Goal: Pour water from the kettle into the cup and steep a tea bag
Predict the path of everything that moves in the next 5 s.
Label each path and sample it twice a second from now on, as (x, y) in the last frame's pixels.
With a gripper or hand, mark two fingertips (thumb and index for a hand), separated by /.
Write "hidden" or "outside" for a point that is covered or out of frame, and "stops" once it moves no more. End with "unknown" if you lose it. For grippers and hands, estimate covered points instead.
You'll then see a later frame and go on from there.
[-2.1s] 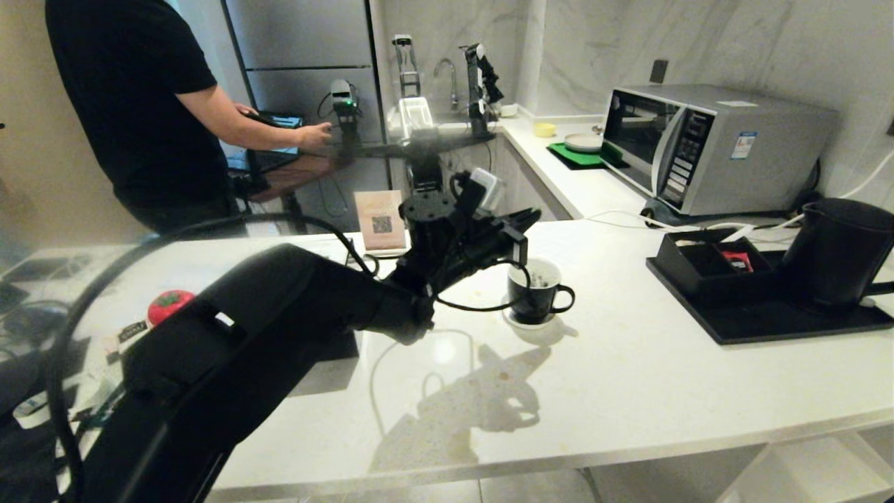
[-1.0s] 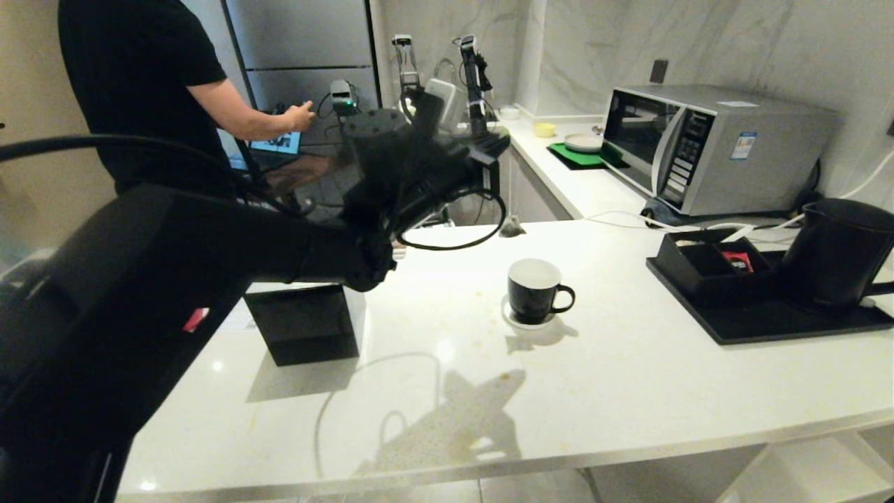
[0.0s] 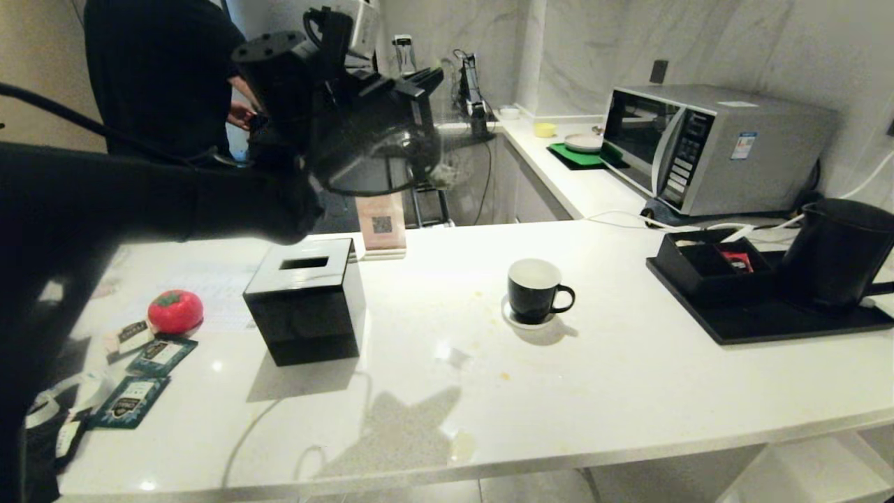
tea bag: (439, 177) (398, 175) (374, 182) (358, 207) (329, 233) (320, 253) (321, 262) (304, 259) (296, 259) (302, 263) (306, 265)
hand on the right: outside outside outside (313, 134)/(314, 145) (315, 133)/(317, 145) (319, 130)/(320, 142) (318, 120)/(320, 131) (301, 102)/(306, 112) (289, 91)/(296, 101) (284, 91)/(291, 102) (284, 105)/(291, 116)
hand on the left: (250, 112)/(251, 127) outside outside outside outside (260, 121)/(257, 134) (260, 120)/(257, 133) outside outside outside (222, 109)/(229, 117)
robot's left gripper: (437, 74)/(439, 74) (382, 61)/(383, 62) (356, 82)/(358, 82) (339, 114)/(340, 115) (317, 144)/(318, 144) (295, 165)/(296, 165) (282, 190)/(283, 191) (279, 165)/(280, 165) (280, 158)/(281, 158) (286, 183)/(287, 183) (287, 196)/(288, 196)

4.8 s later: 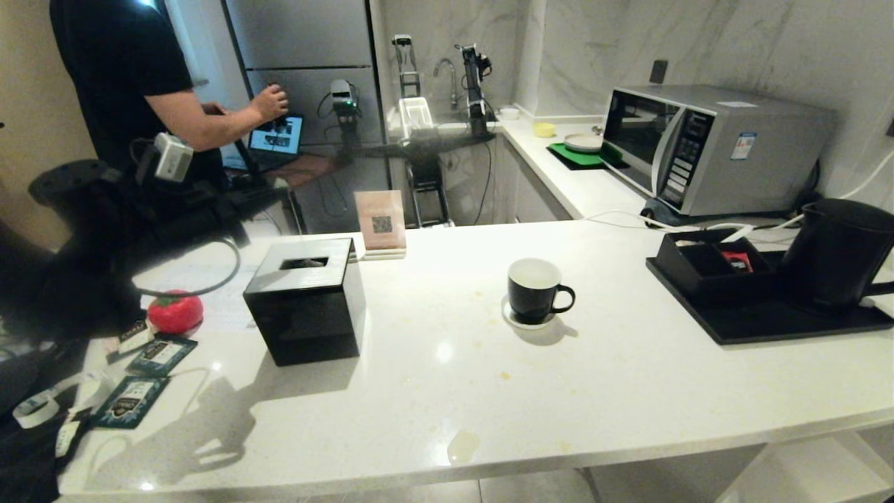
hand on the right: (281, 91)/(288, 102) (289, 124)/(294, 135) (281, 136)/(288, 151) (287, 143)/(292, 157) (293, 150)/(296, 163) (298, 155)/(300, 166) (303, 150)/(306, 160) (303, 143)/(308, 153) (300, 136)/(307, 146) (298, 128)/(306, 139) (300, 102)/(306, 114)
hand on the left: (221, 108)/(228, 116) (224, 110)/(232, 119) (229, 110)/(237, 120) (236, 111)/(243, 121) (242, 111)/(249, 122) (247, 112)/(254, 123) (247, 111)/(254, 122) (245, 111)/(252, 122) (241, 111)/(248, 122) (236, 112)/(245, 123) outside
robot's left gripper: (286, 186)/(287, 187) (289, 213)/(289, 213) (290, 227)/(291, 228) (292, 233)/(293, 233) (285, 228)/(300, 238) (278, 220)/(305, 238) (274, 202)/(306, 226) (264, 183)/(300, 208) (269, 175)/(290, 191) (270, 159)/(271, 160) (235, 151)/(237, 152)

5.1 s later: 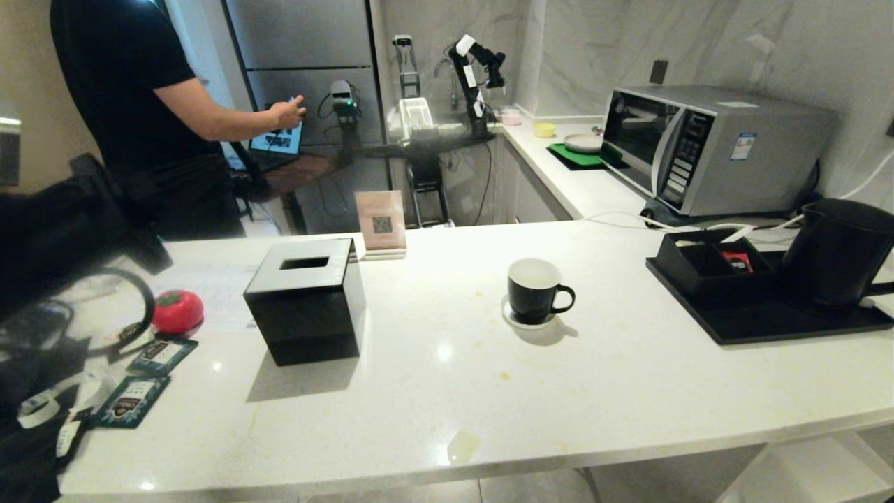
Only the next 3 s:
hand on the right: (300, 98)/(306, 110) (299, 87)/(305, 99) (285, 94)/(291, 105) (271, 101)/(278, 112) (258, 110)/(265, 121) (256, 125)/(262, 136) (262, 134)/(268, 144)
robot's left gripper: (227, 155)/(228, 157) (166, 276)/(167, 278) (91, 373)/(94, 373) (17, 473)/(20, 474) outside stops

